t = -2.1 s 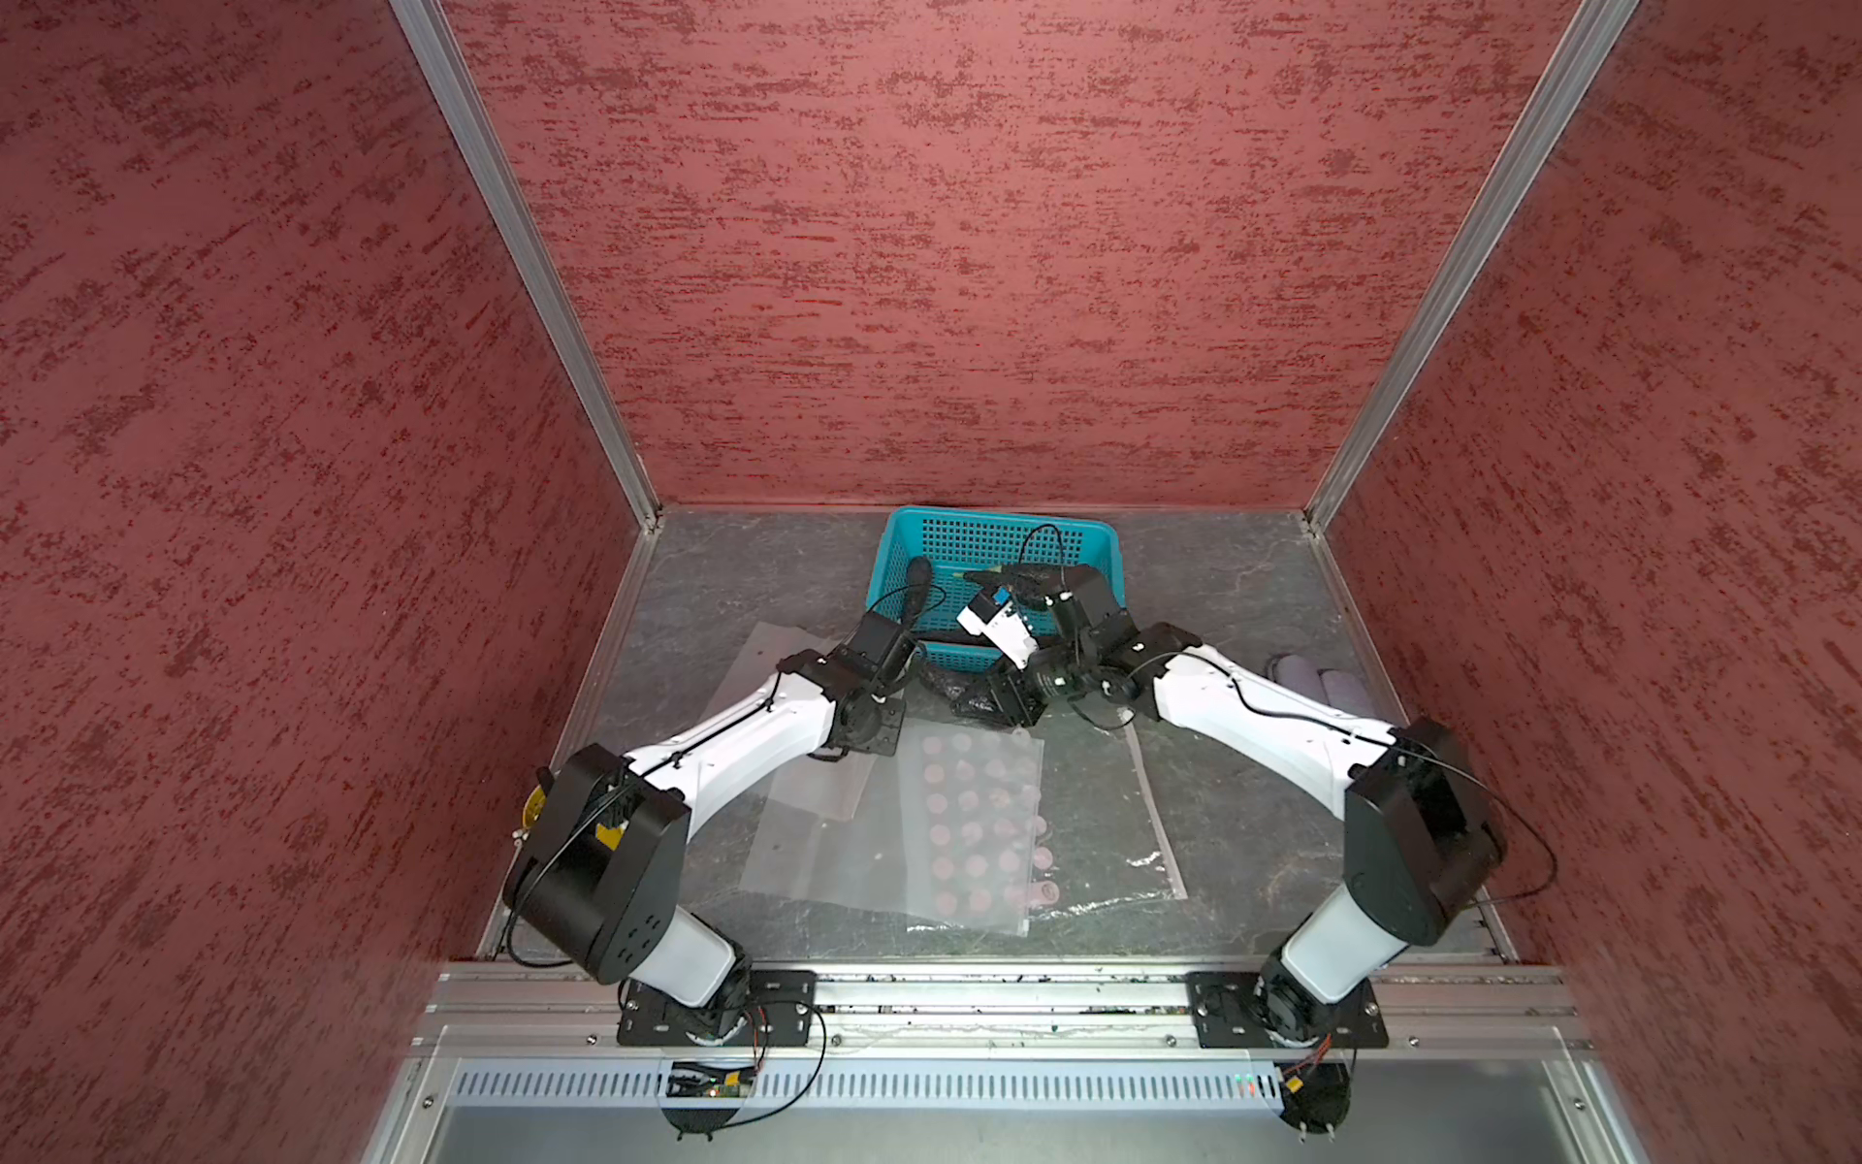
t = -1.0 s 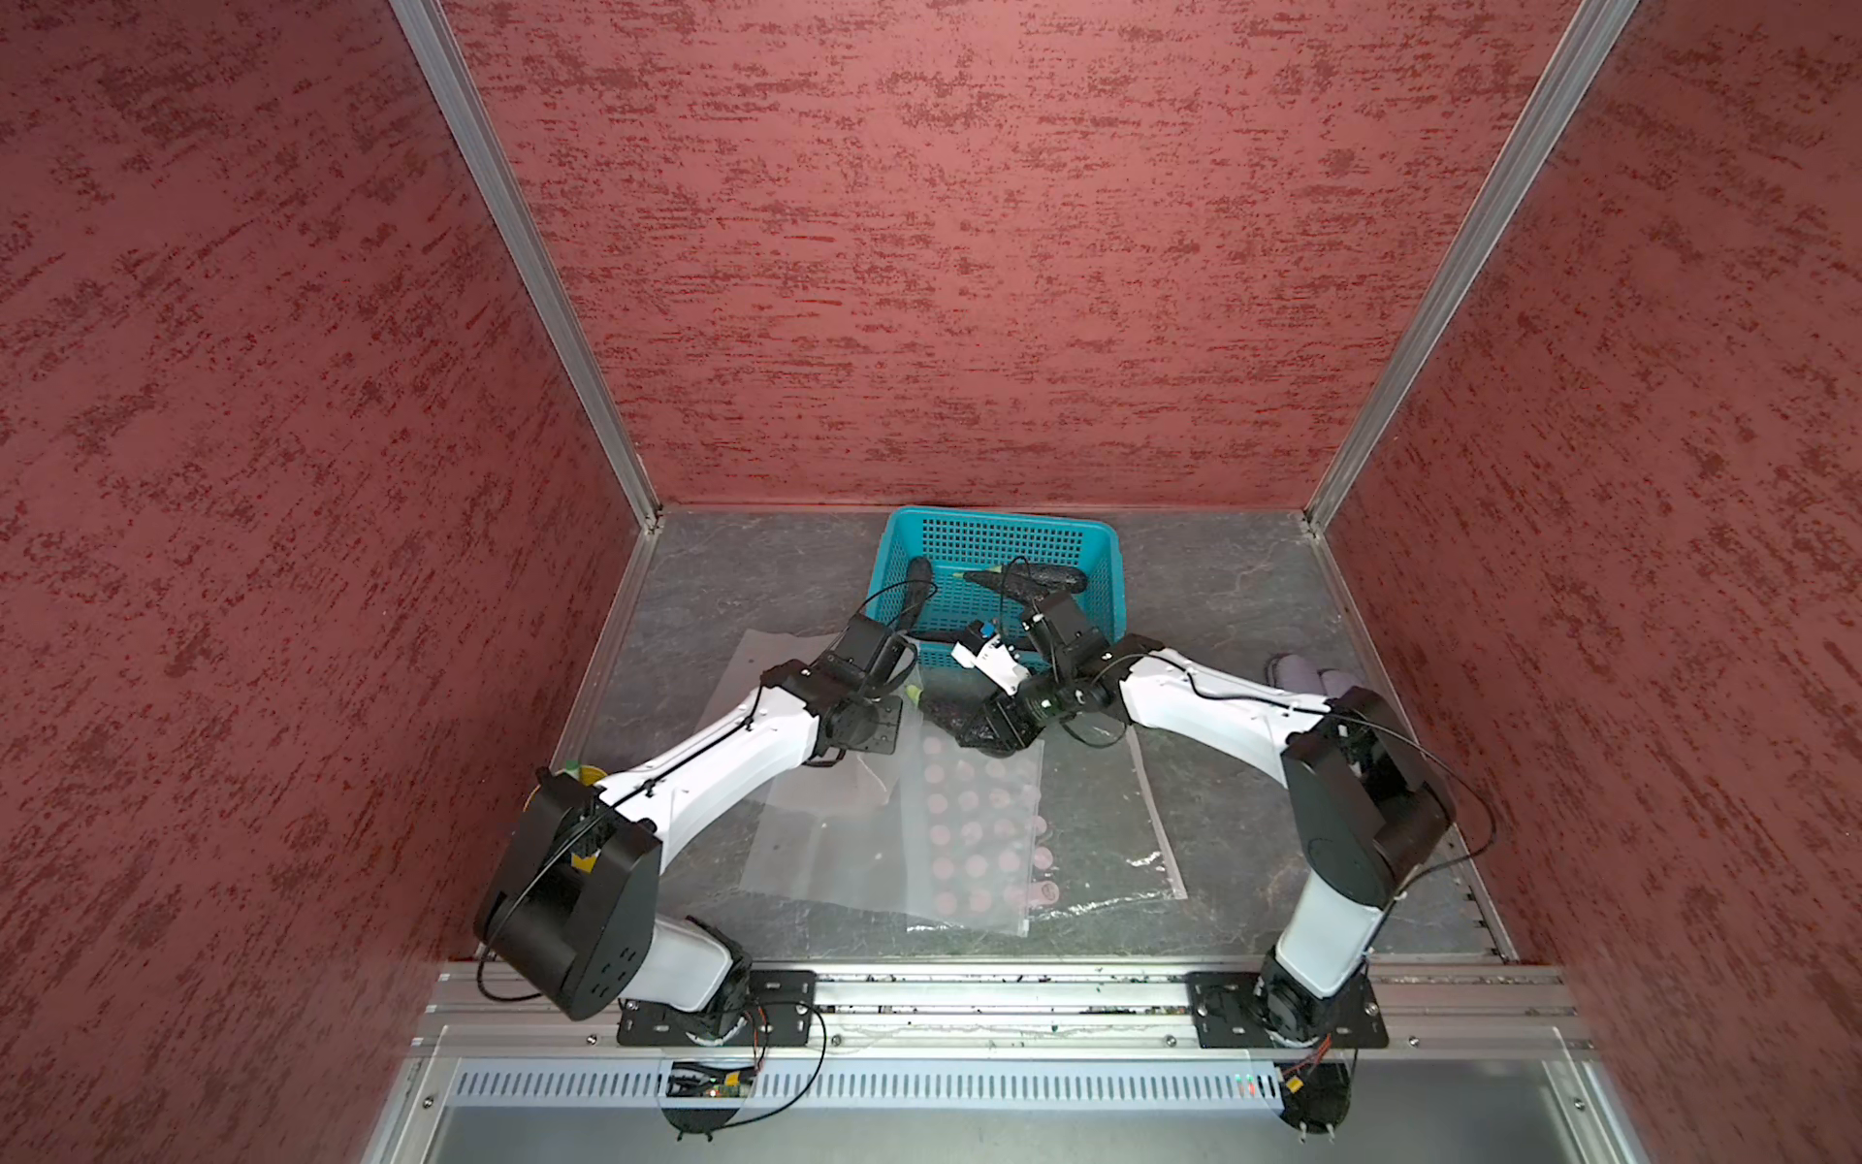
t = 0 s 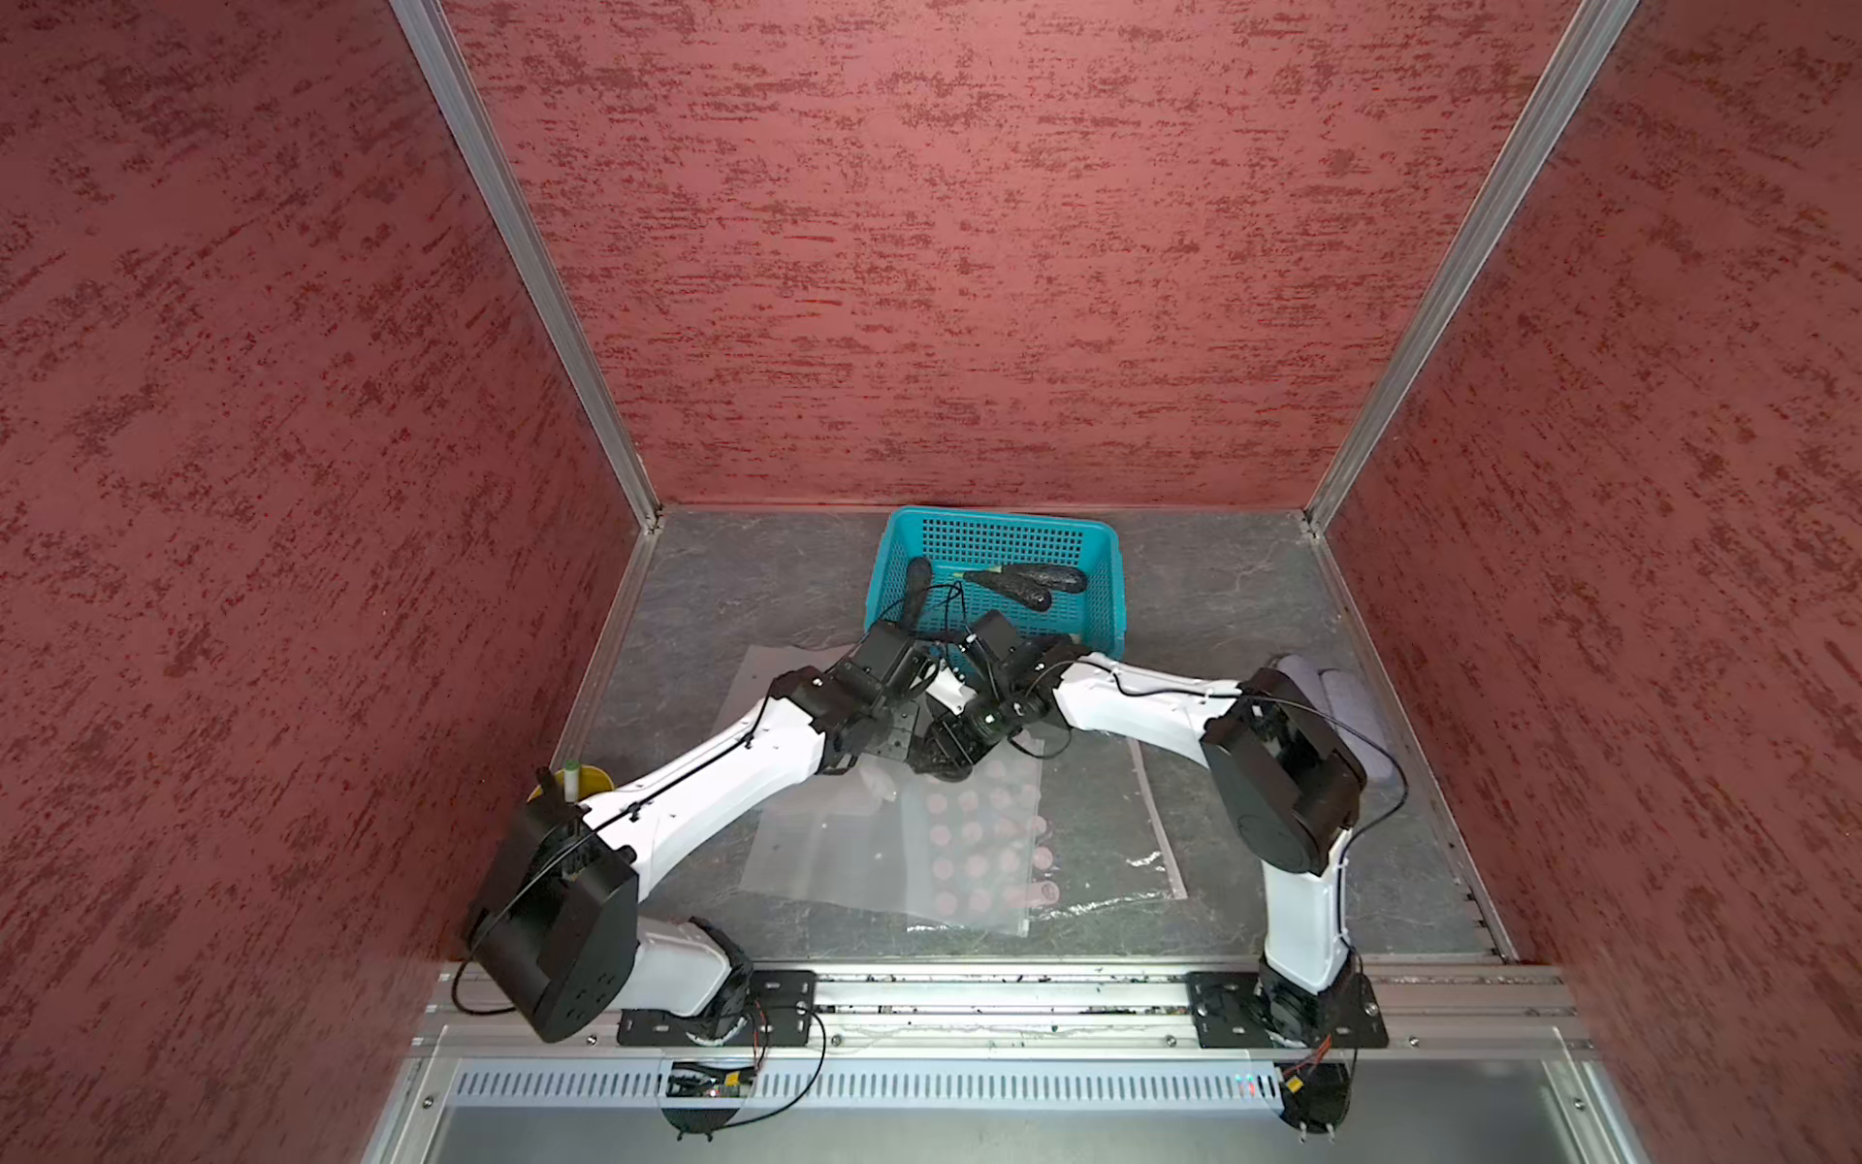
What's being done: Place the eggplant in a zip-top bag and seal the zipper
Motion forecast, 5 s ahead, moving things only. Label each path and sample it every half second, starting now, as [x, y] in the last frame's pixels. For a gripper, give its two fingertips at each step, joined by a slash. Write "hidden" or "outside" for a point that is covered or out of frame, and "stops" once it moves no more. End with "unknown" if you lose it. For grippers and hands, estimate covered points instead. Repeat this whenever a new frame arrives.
dark eggplant with green stem: [916, 733] [898, 733] [876, 735] [857, 738] [845, 732] [835, 721] stops
robot's right gripper: [917, 766]/[929, 756] [897, 747]/[911, 740] [878, 726]/[906, 717] [900, 726]/[919, 718] [894, 734]/[905, 730] [899, 681]/[922, 668] [968, 579]/[1003, 561] [1008, 588]/[1052, 567] [1028, 586]/[1069, 569] [1026, 587]/[1054, 577] [1022, 601]/[1048, 592]

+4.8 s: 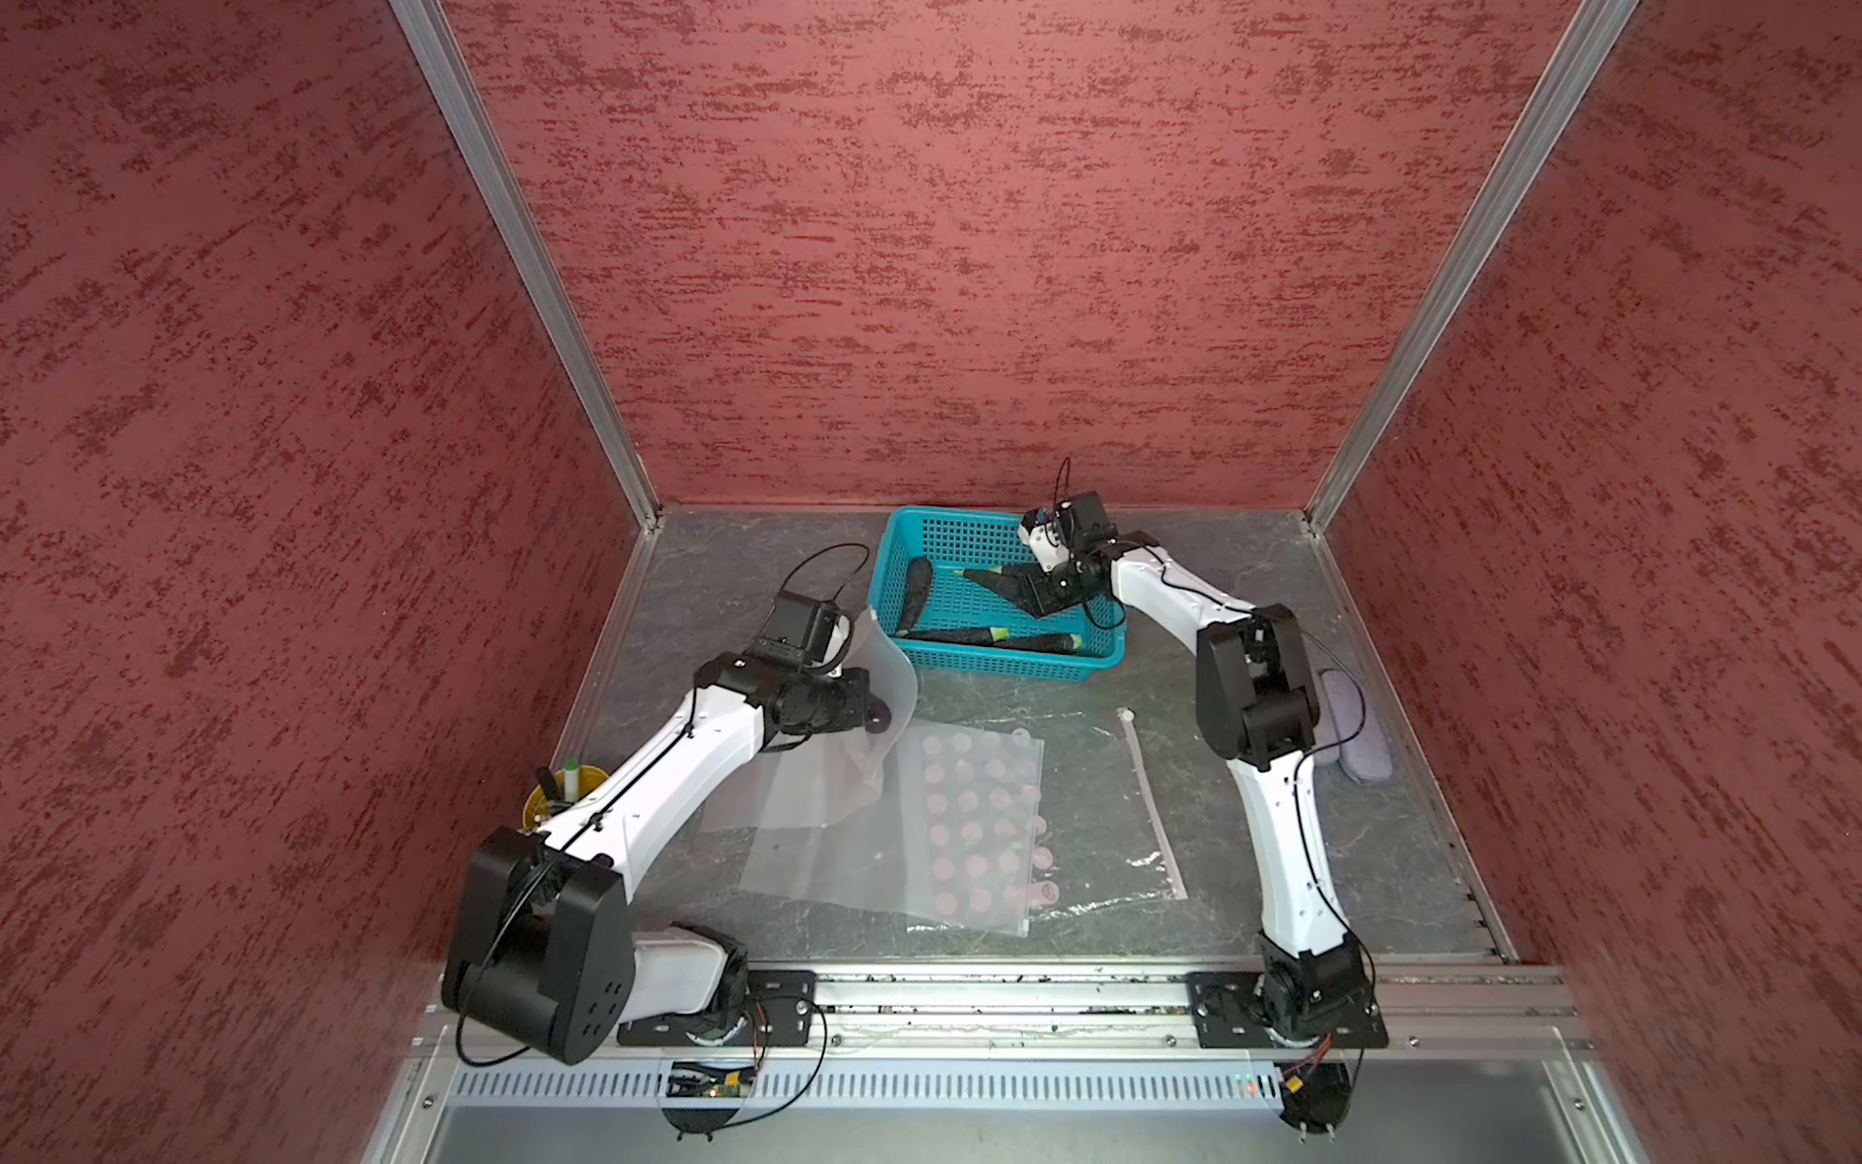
dark eggplant with green stem: [1007, 588] [1007, 586] [1006, 581] [1004, 570] [987, 590] [983, 632] [981, 675] [968, 693] [946, 706] [929, 716] [916, 722]
robot's left gripper: [860, 707]/[860, 707] [860, 706]/[860, 706] [860, 706]/[860, 706] [860, 702]/[860, 702] [870, 685]/[870, 685] [888, 689]/[888, 689] [897, 686]/[897, 686] [898, 698]/[898, 698] [907, 706]/[907, 706] [908, 725]/[908, 725] [896, 719]/[896, 719]
robot's right gripper: [1023, 599]/[1049, 590] [1020, 608]/[1045, 600] [1021, 609]/[1039, 603] [1030, 589]/[1048, 582] [1022, 620]/[1040, 608] [1029, 667]/[1048, 652] [1011, 707]/[1029, 692] [997, 710]/[1016, 696] [966, 731]/[984, 717] [943, 741]/[971, 720] [938, 727]/[957, 713]

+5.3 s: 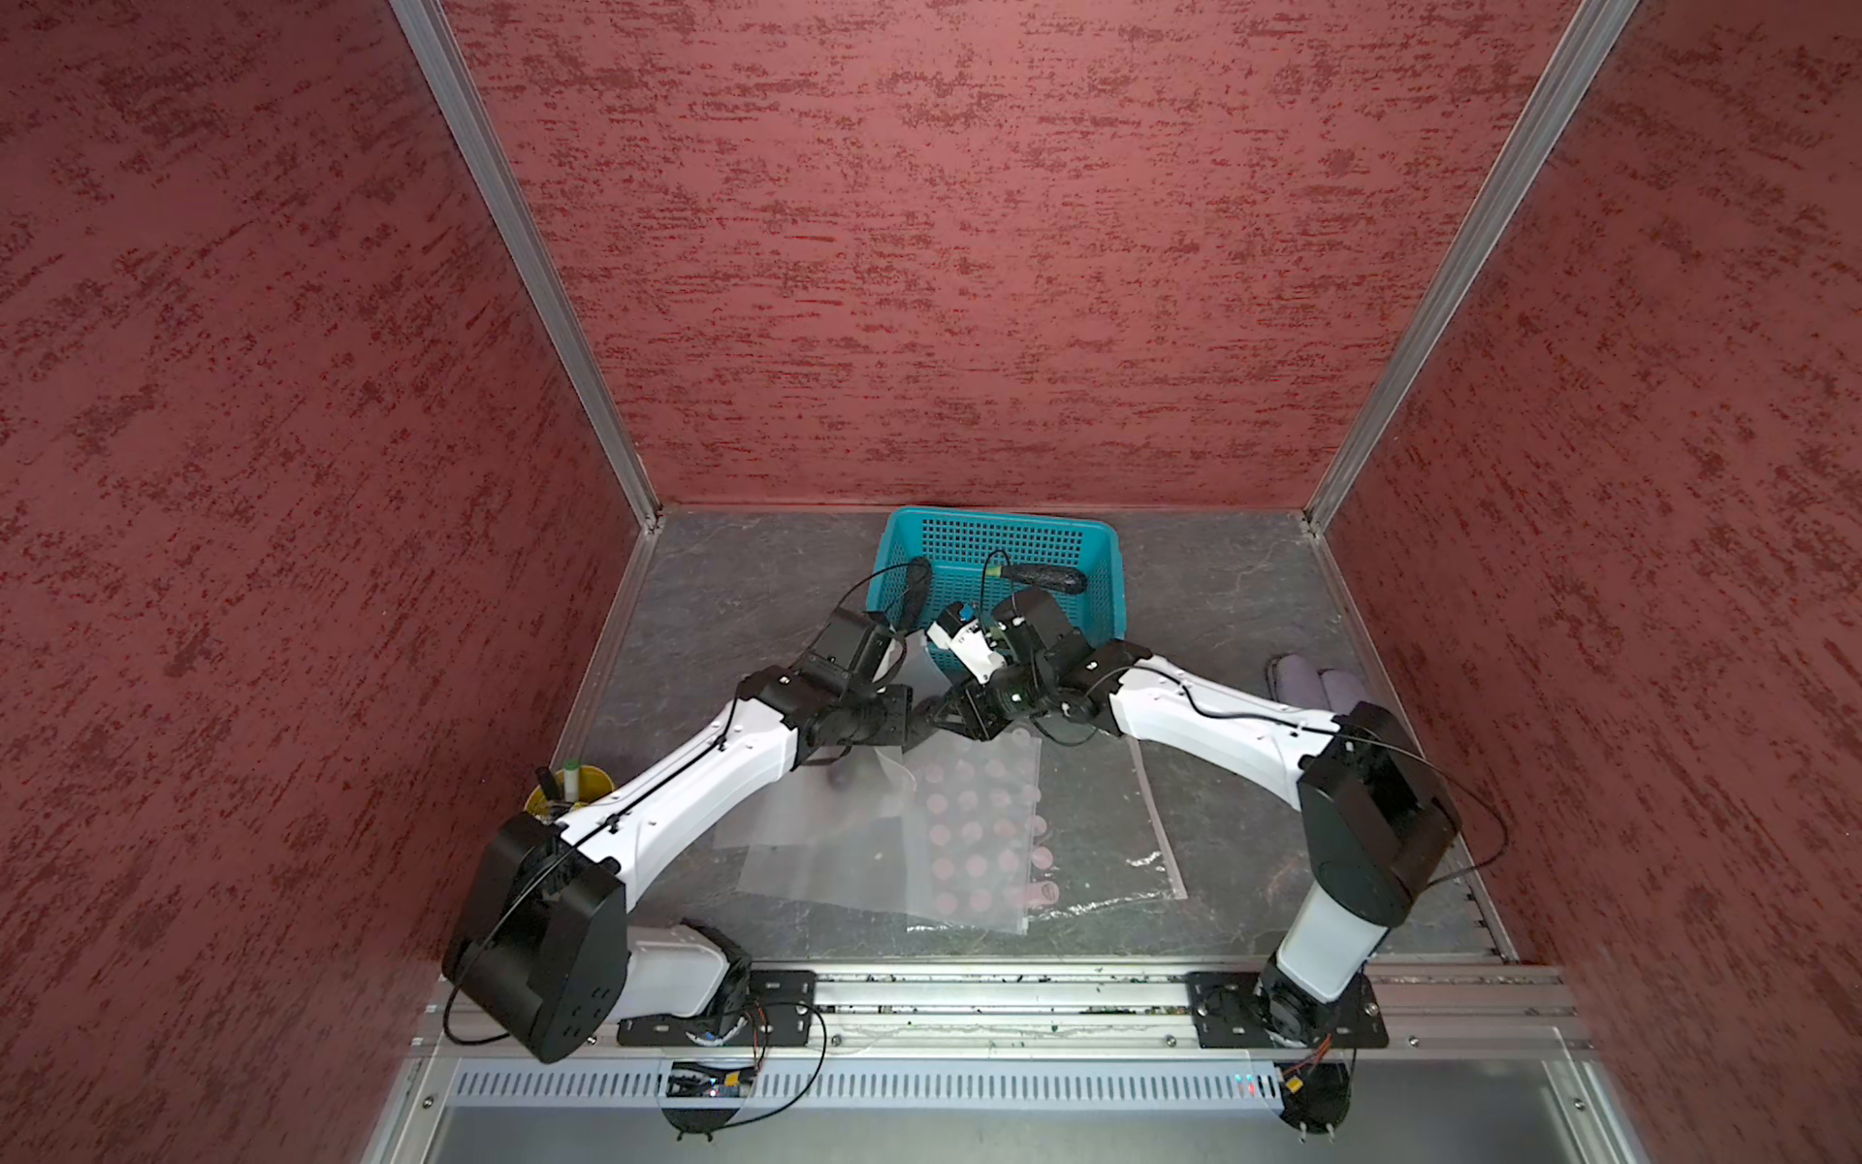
translucent zip-top bag: [815, 754] [809, 739] [806, 726] [809, 719] [818, 719] [827, 717] [831, 714] [832, 713] [832, 713] [832, 708] [855, 705]
dark eggplant with green stem: hidden hidden [823, 690] hidden hidden hidden hidden hidden hidden hidden [867, 698]
dark eggplant with green stem: [908, 722] [860, 703] [817, 681] [795, 661] [797, 658] [799, 660] [800, 661] [800, 661] [800, 663] [807, 666] [858, 680]
robot's left gripper: [899, 718]/[899, 718] [876, 699]/[876, 699] [826, 673]/[826, 673] [808, 659]/[808, 659] [806, 658]/[806, 658] [809, 657]/[809, 657] [808, 657]/[808, 657] [810, 656]/[810, 656] [810, 656]/[810, 656] [795, 675]/[810, 621] [742, 637]/[771, 592]
robot's right gripper: [928, 721]/[941, 711] [911, 711]/[932, 694] [917, 715]/[945, 677] [881, 722]/[909, 664] [846, 706]/[870, 656] [841, 677]/[851, 658] [841, 671]/[847, 661] [838, 686]/[852, 661] [845, 674]/[846, 673] [853, 669]/[854, 667] [887, 647]/[888, 646]

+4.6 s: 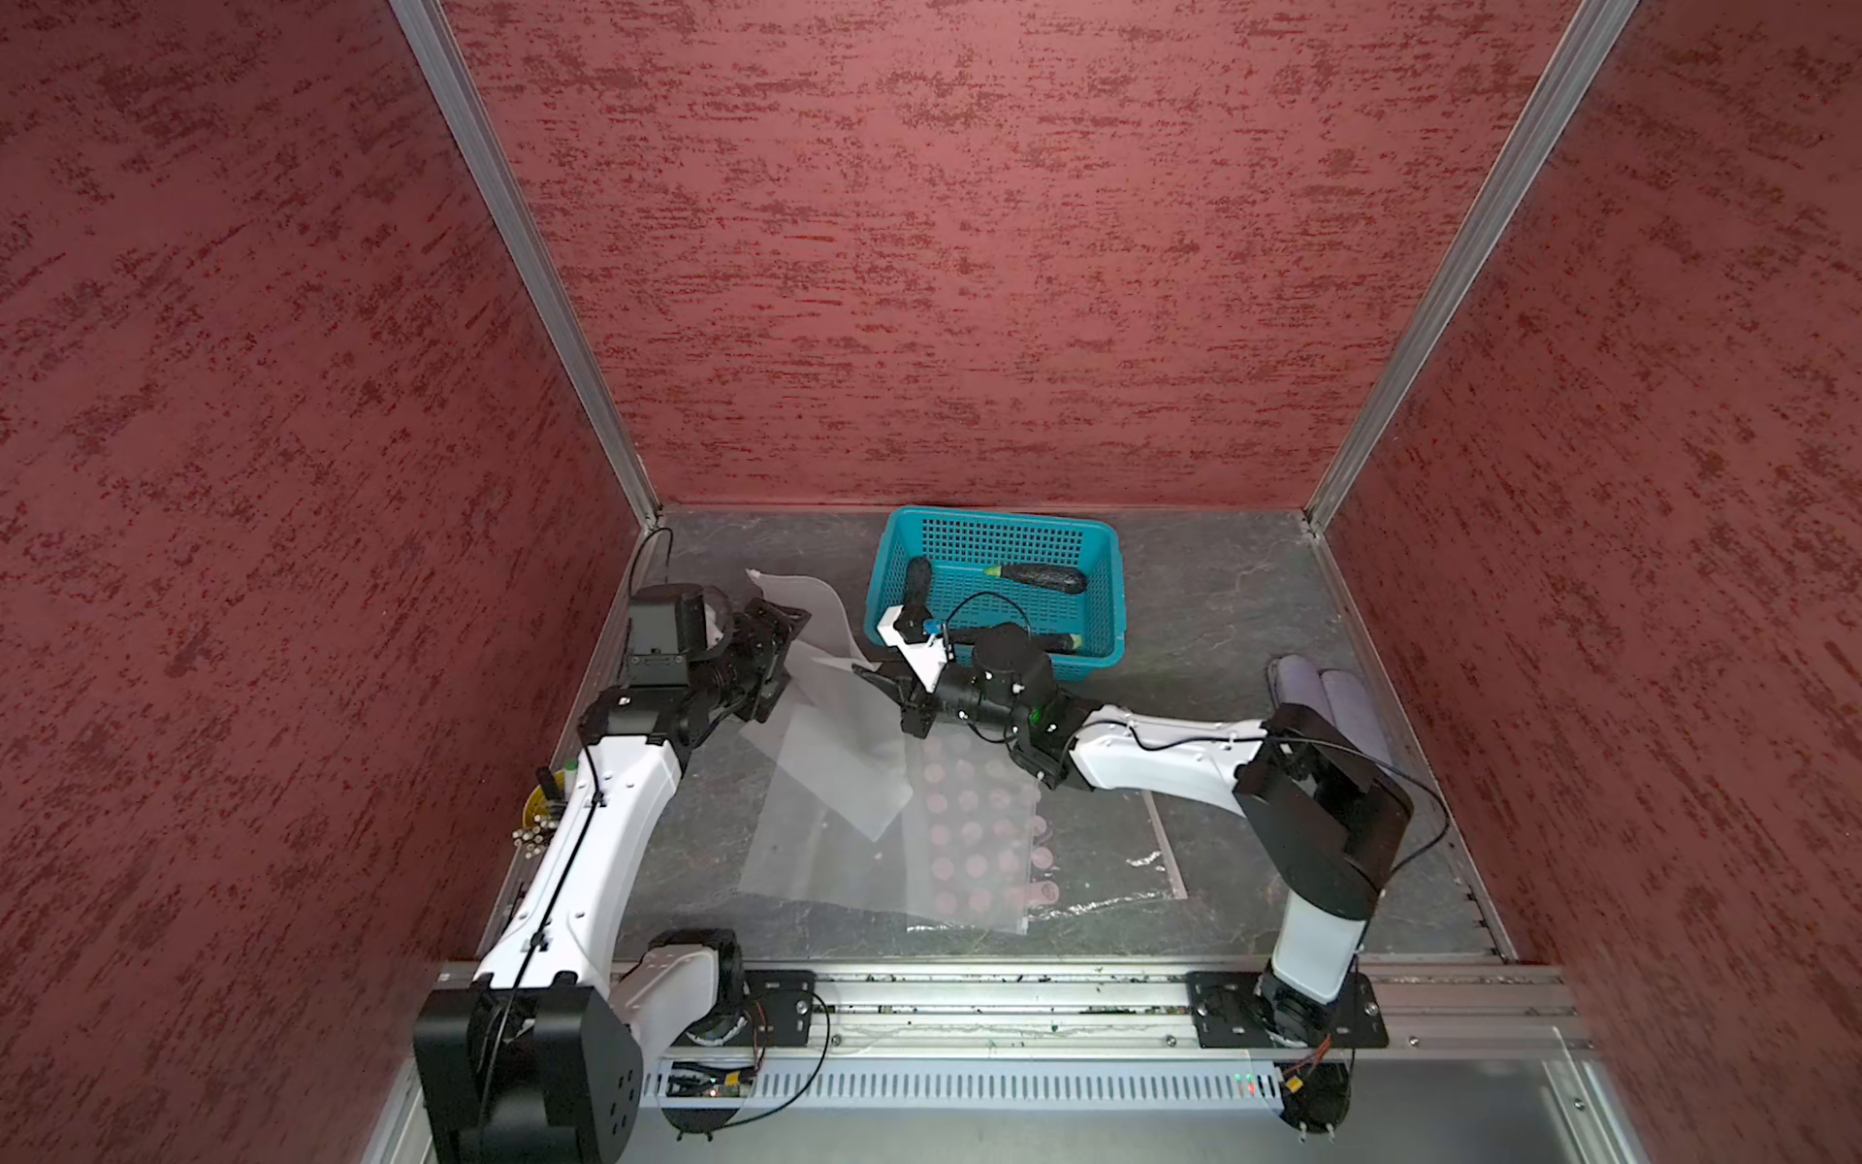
translucent zip-top bag: [832, 707] [861, 704] [880, 703] [898, 702] [906, 700] [914, 699] [919, 700] [925, 701] [938, 699] [952, 698] [957, 712]
dark eggplant with green stem: hidden [867, 698] [885, 705] [904, 712] [913, 714] [922, 715] [928, 717] [932, 720] [937, 725] [945, 723] [956, 731]
dark eggplant with green stem: [809, 666] [870, 684] [887, 688] [904, 692] [913, 693] [922, 693] [928, 694] [932, 696] [939, 701] [949, 701] [960, 709]
robot's left gripper: [787, 672]/[807, 616] [736, 633]/[767, 593] [748, 596]/[779, 584] [799, 575]/[826, 591] [827, 571]/[846, 595] [844, 568]/[860, 593] [870, 575]/[882, 597] [873, 586]/[874, 588] [874, 591]/[874, 591] [910, 595]/[910, 595] [944, 614]/[944, 614]
robot's right gripper: [858, 664]/[859, 663] [893, 645]/[894, 644] [930, 652]/[930, 651] [956, 648]/[956, 647] [973, 644]/[974, 642] [976, 646]/[976, 644] [978, 649]/[978, 648] [990, 641]/[990, 640] [1011, 646]/[1023, 632] [1044, 601]/[1065, 578] [980, 590]/[991, 566]

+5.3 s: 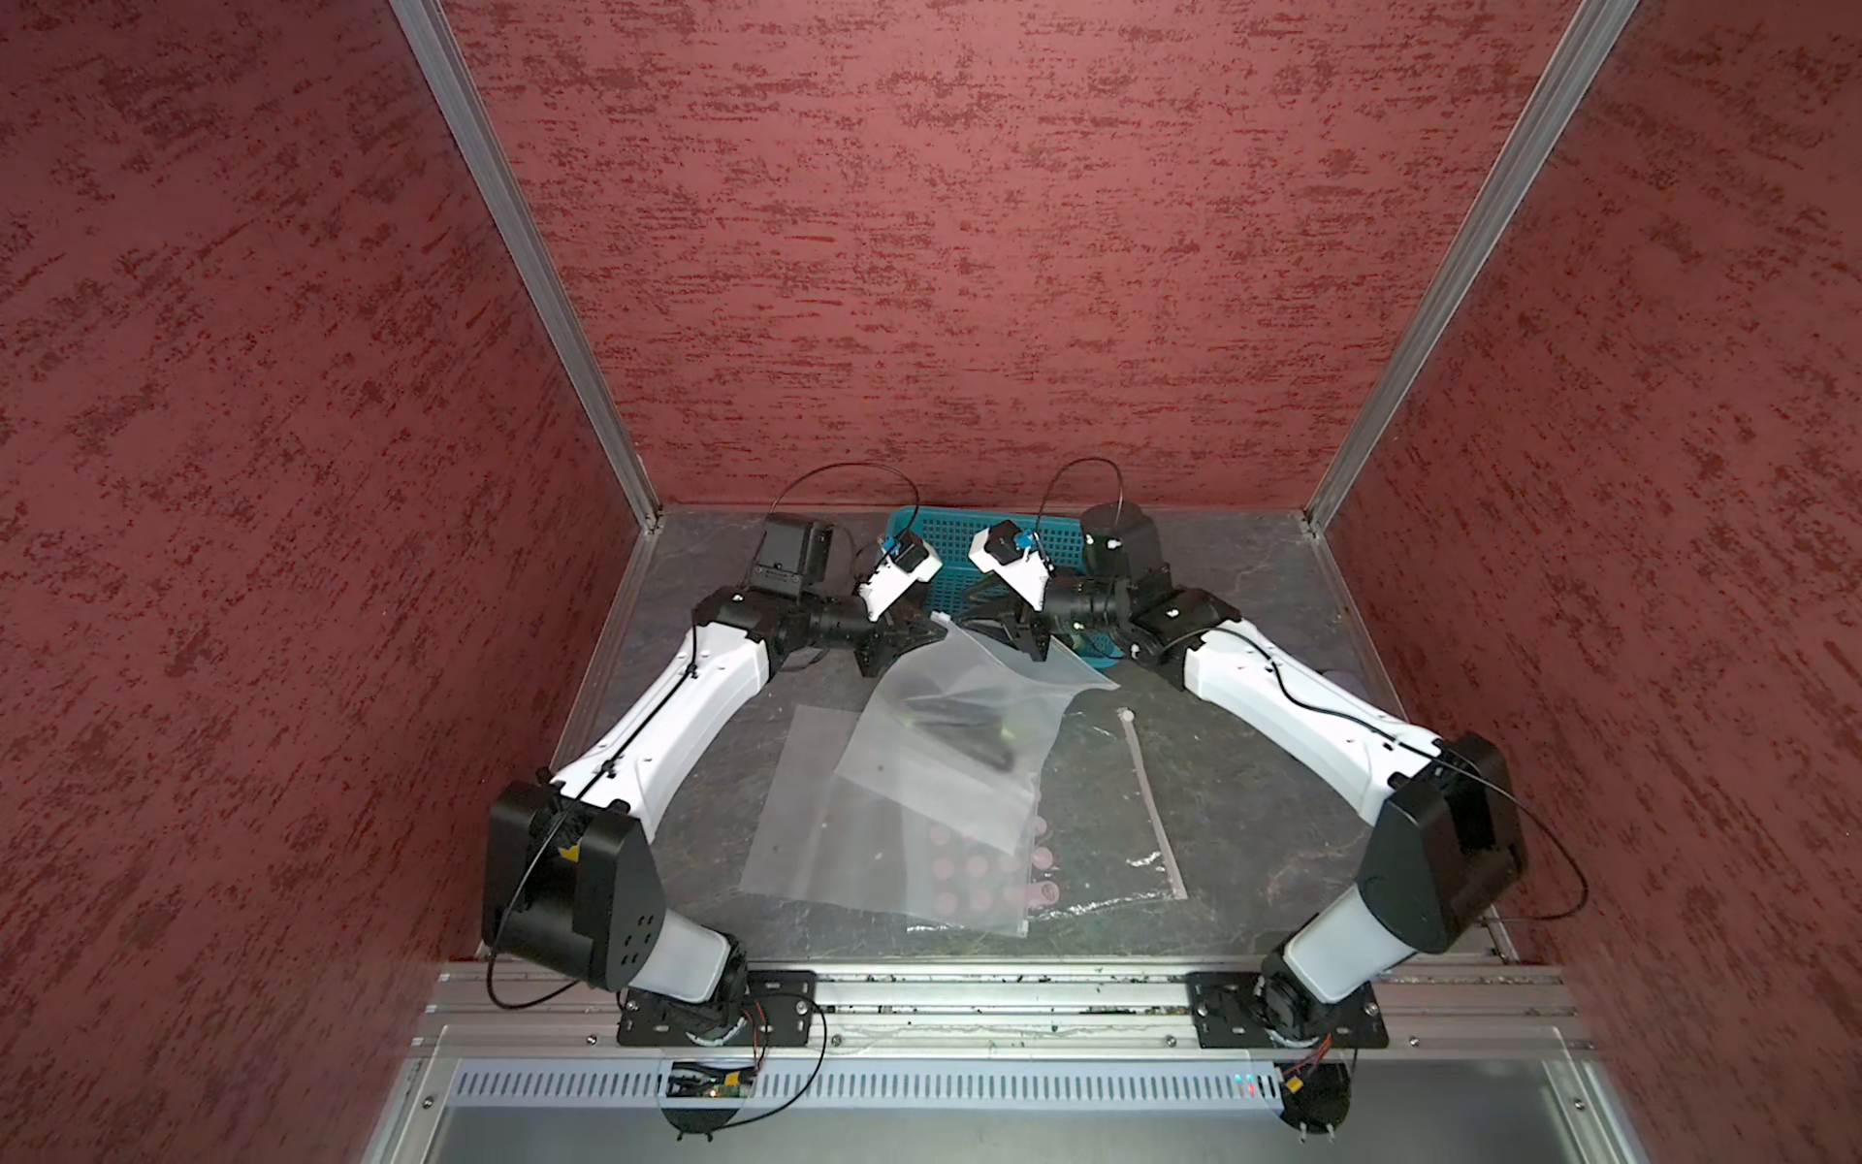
translucent zip-top bag: [957, 725] [957, 730] [957, 730] [957, 732] [957, 735] [957, 738] [957, 739] [951, 738] [934, 730] [909, 712] [881, 695]
dark eggplant with green stem: [963, 742] [966, 748] [962, 750] [960, 753] [964, 754] [966, 754] [965, 754] [960, 757] [945, 754] [915, 741] [883, 727]
dark eggplant with green stem: [966, 719] [969, 725] [967, 727] [964, 729] [967, 730] [969, 730] [968, 731] [958, 732] [936, 725] [910, 713] [884, 701]
robot's left gripper: [945, 633]/[945, 633] [945, 638]/[945, 638] [944, 640]/[944, 640] [947, 643]/[947, 643] [945, 645]/[945, 645] [937, 630]/[943, 641] [938, 635]/[938, 635] [932, 632]/[932, 632] [912, 617]/[912, 617] [881, 596]/[881, 596] [849, 575]/[849, 575]
robot's right gripper: [956, 616]/[962, 597] [954, 628]/[958, 611] [952, 625]/[957, 601] [947, 630]/[950, 614] [948, 628]/[949, 624] [948, 629]/[949, 626] [948, 631]/[949, 629] [947, 632]/[948, 628] [954, 626]/[955, 622] [969, 623]/[971, 619] [1003, 634]/[1005, 631]

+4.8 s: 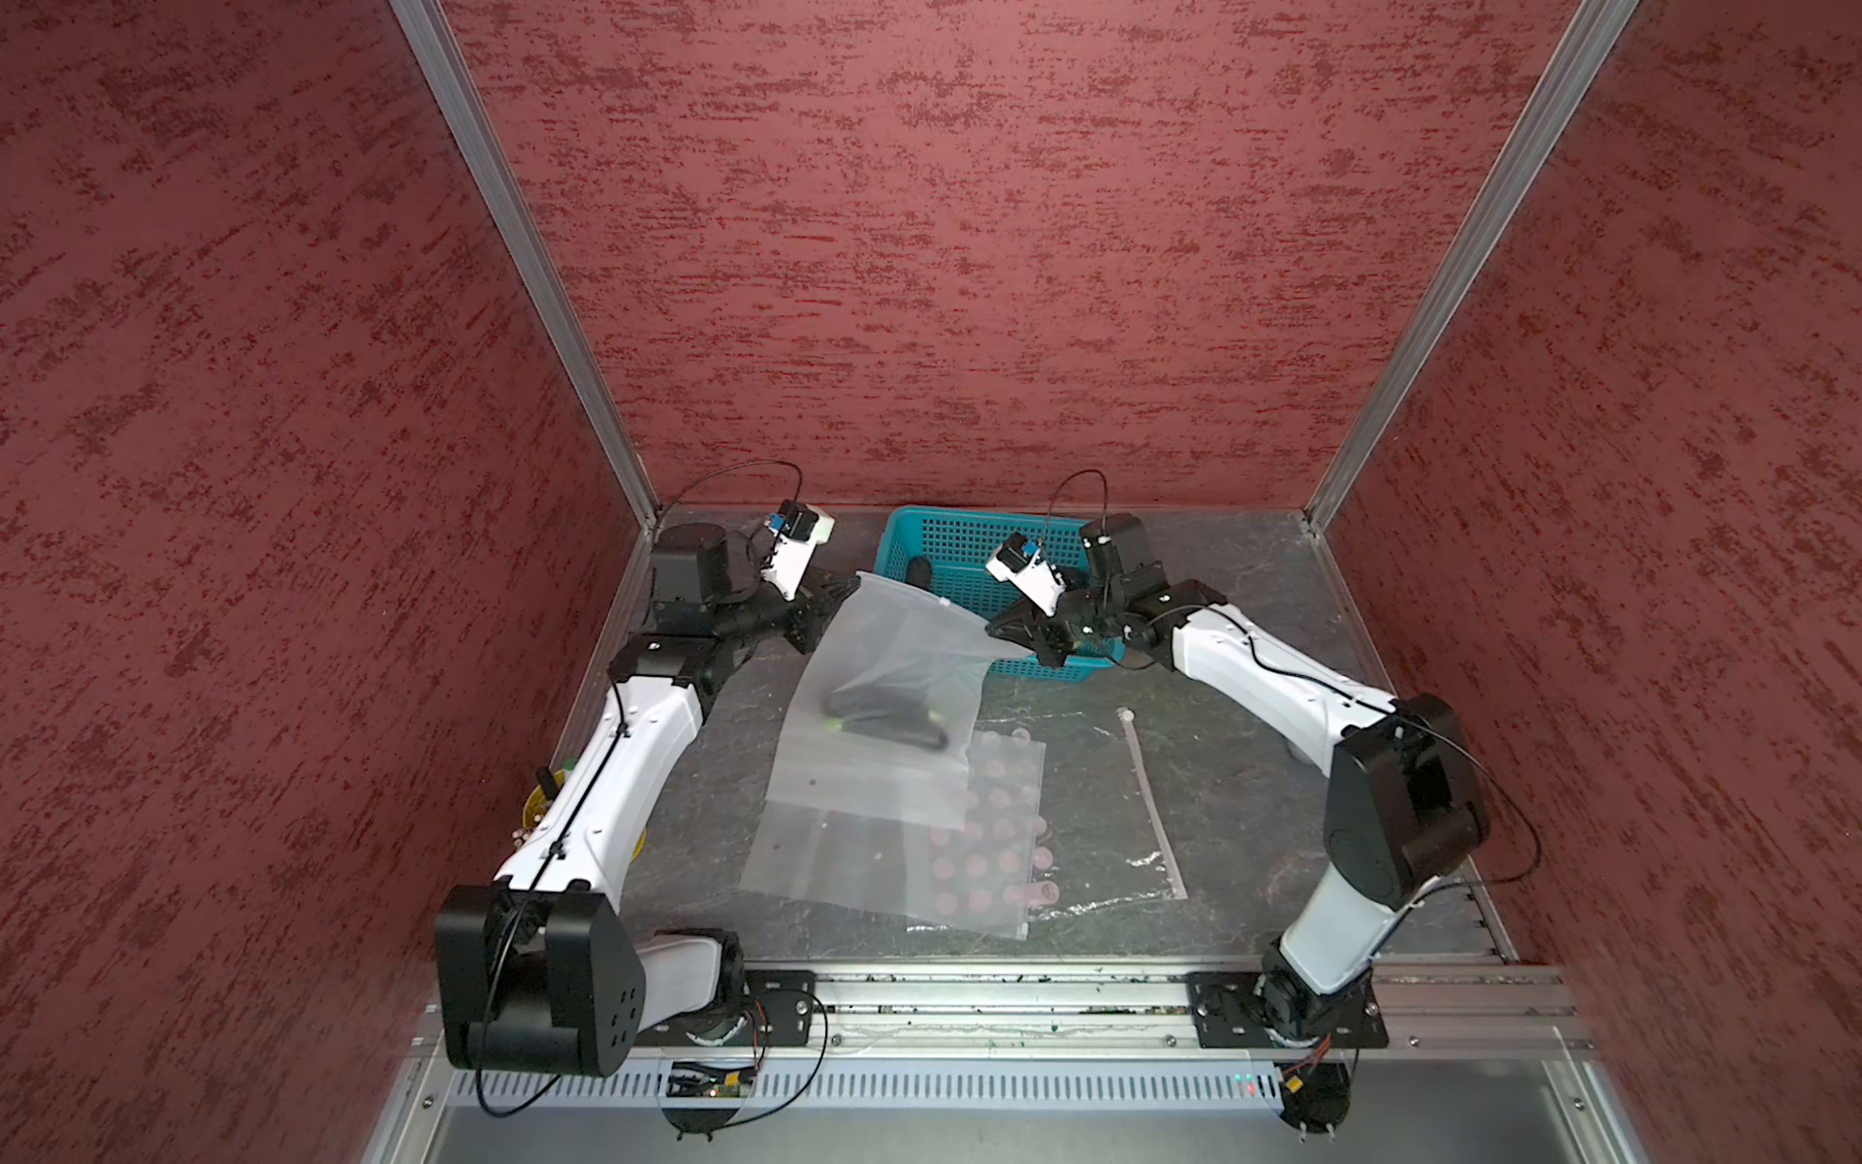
robot's right gripper: [991, 628]/[993, 625] [1007, 637]/[1011, 630] [974, 590]/[982, 567] [959, 618]/[964, 601] [959, 620]/[963, 607] [962, 621]/[963, 616] [969, 631]/[971, 622] [960, 614]/[964, 602] [961, 624]/[965, 612] stops

